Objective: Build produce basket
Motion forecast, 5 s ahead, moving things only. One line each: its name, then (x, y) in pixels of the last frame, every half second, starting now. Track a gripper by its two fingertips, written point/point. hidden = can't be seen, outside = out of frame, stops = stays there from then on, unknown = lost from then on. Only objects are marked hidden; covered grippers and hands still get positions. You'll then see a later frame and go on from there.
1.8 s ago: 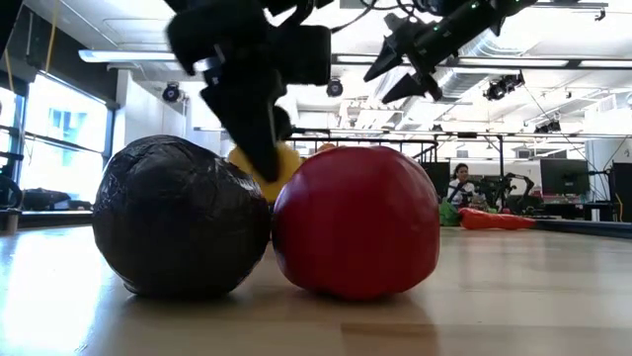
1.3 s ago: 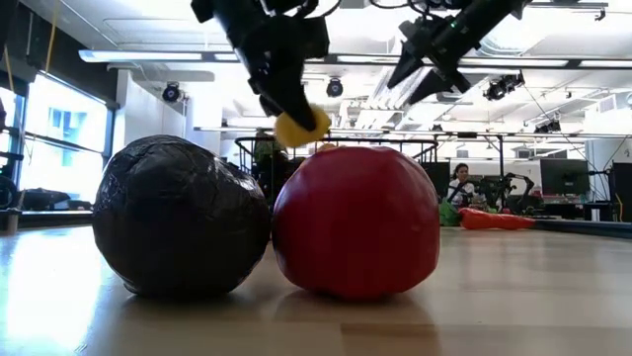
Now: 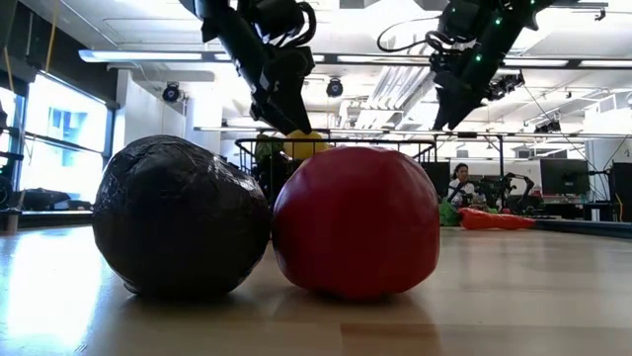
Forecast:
orange carrot with green leaves: (482, 219) (482, 219) (482, 219) (482, 219) (486, 215) (485, 191) (459, 130) (414, 77) (394, 87) (381, 100) (377, 105)
robot's left gripper: (300, 138)/(311, 131) (296, 114)/(307, 105) (280, 74)/(293, 65) (278, 72)/(291, 64) (276, 74)/(290, 66) (268, 79)/(282, 74) (250, 89)/(267, 86) (221, 108)/(239, 106) (202, 133)/(223, 132) (200, 157)/(216, 159) (217, 161)/(211, 165)
robot's right gripper: (436, 128)/(449, 128) (451, 160)/(455, 157) (467, 191)/(469, 185) (471, 218)/(473, 211) (479, 227)/(480, 222) (482, 204)/(485, 202) (449, 138)/(456, 141) (405, 79)/(411, 87) (384, 85)/(391, 94) (366, 106)/(373, 115) (363, 105)/(371, 116)

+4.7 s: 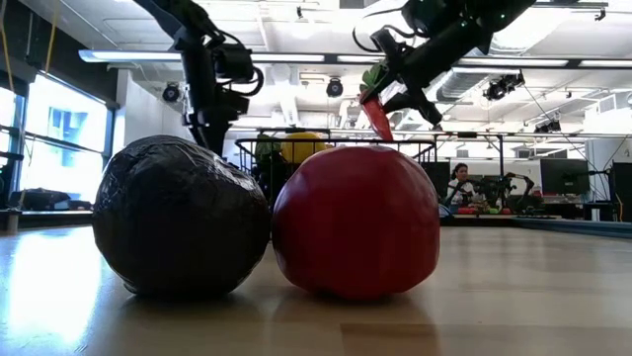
orange carrot with green leaves: (376, 105) (377, 105) (362, 117) (349, 134) stops
reddish sweet potato: hidden hidden hidden hidden hidden hidden hidden hidden (222, 149) (268, 108) (288, 99)
robot's left gripper: (206, 158)/(217, 160) (219, 169)/(206, 174) (216, 185)/(201, 189) (209, 198)/(194, 202) (209, 208)/(197, 213) (206, 216)/(198, 219) (204, 212)/(203, 212) (224, 171)/(224, 172) (234, 143)/(234, 144) (276, 99)/(277, 99) (299, 81)/(301, 79)

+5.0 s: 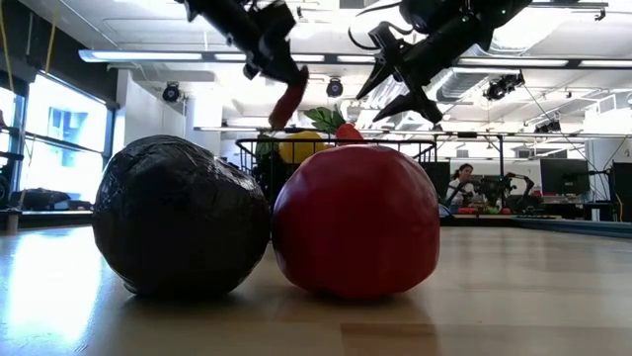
reddish sweet potato: (288, 99) (302, 131) hidden hidden hidden hidden hidden hidden hidden hidden hidden
robot's left gripper: (299, 81)/(301, 79) (303, 101)/(309, 97) (296, 91)/(304, 85) (270, 68)/(276, 60) (268, 62)/(272, 52) (272, 48)/(276, 31) (263, 43)/(267, 22) (259, 44)/(264, 22) (257, 46)/(262, 24) stops
robot's right gripper: (358, 99)/(372, 118) (354, 93)/(368, 114) (351, 86)/(365, 108) (351, 55)/(364, 84) (429, 32)/(443, 75) outside/(594, 55) outside outside outside outside (493, 103)/(497, 136)

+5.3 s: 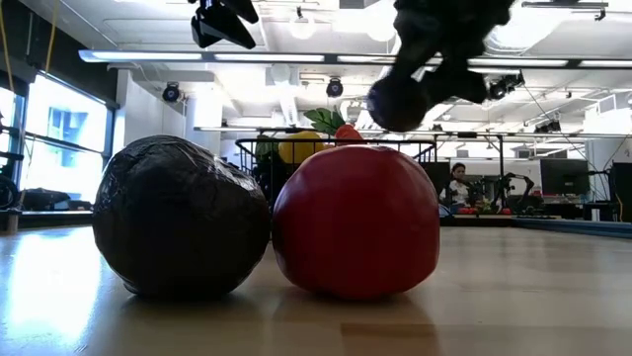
dark round plum: (397, 103) (382, 110) (381, 143) hidden hidden hidden hidden hidden hidden hidden hidden
dark wrinkled passion fruit: (181, 218) (181, 218) (181, 218) (181, 218) (181, 218) (181, 218) (181, 218) (181, 218) (181, 218) (181, 218) (207, 219)
red apple: (357, 222) (357, 222) (357, 222) (357, 222) (357, 222) (357, 222) (357, 222) (357, 222) (357, 222) (357, 222) (378, 222)
robot's left gripper: (258, 48)/(263, 27) (262, 45)/(266, 25) (267, 40)/(272, 18) (267, 37)/(272, 11) (253, 21)/outside (231, 54)/(232, 13) (253, 61)/(224, 19) (254, 94)/(185, 75) (261, 133)/(174, 135) (290, 149)/(205, 163) (294, 161)/(206, 177)
robot's right gripper: (398, 94)/(414, 119) (372, 101)/(389, 117) (374, 113)/(393, 126) (376, 116)/(395, 128) (377, 109)/(394, 122) (388, 89)/(403, 104) (393, 75)/(408, 95) (392, 67)/(409, 92) (391, 66)/(411, 93) stops

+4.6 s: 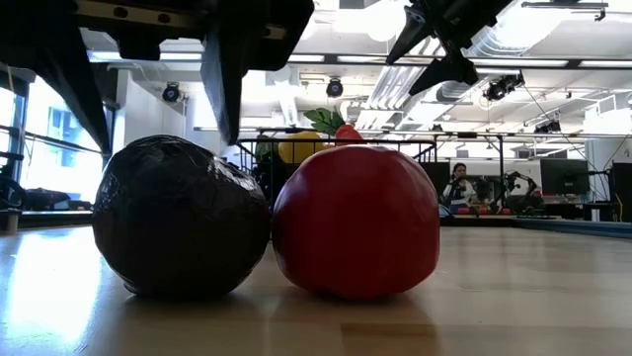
dark wrinkled passion fruit: (181, 218) (213, 219) (226, 220) (209, 222) (209, 222) (207, 221) (193, 217) (204, 215) (229, 214) (226, 215) (225, 206)
red apple: (357, 222) (384, 222) (400, 222) stops
robot's left gripper: (285, 150)/(197, 163) (292, 177)/(204, 196) (319, 185)/(228, 204) (254, 223)/(171, 228) (279, 204)/(198, 206) (319, 148)/(214, 137) (334, 200)/(216, 212) (357, 195)/(239, 204) (348, 200)/(280, 203) (329, 208)/(279, 211) (308, 198)/(266, 202)

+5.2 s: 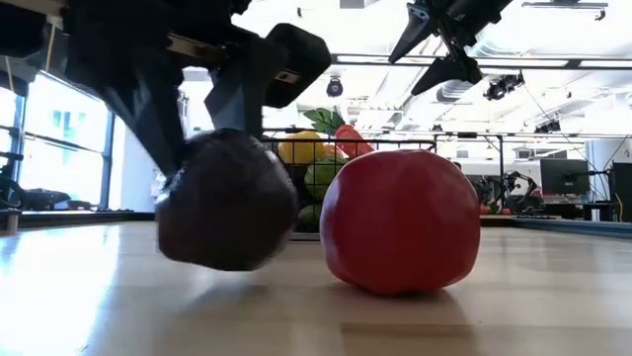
dark wrinkled passion fruit: (226, 201) (278, 139) (313, 89) (294, 102) (295, 107) hidden hidden hidden hidden hidden hidden
robot's left gripper: (294, 191)/(256, 195) (307, 137)/(287, 137) (319, 87)/(317, 86) (289, 90)/(293, 91) (289, 98)/(293, 98) (289, 101)/(295, 103) (285, 90)/(293, 95) (267, 51)/(276, 46) (247, 46)/(255, 24) (228, 47)/(238, 20) (228, 47)/(239, 21)
robot's right gripper: (392, 64)/(412, 92) (392, 63)/(411, 91) (392, 60)/(410, 90) (395, 47)/(407, 84) (391, 37)/(406, 81) (394, 47)/(413, 89) (393, 47)/(417, 92) outside/(392, 53) outside/(361, 3) outside outside/(360, 12)

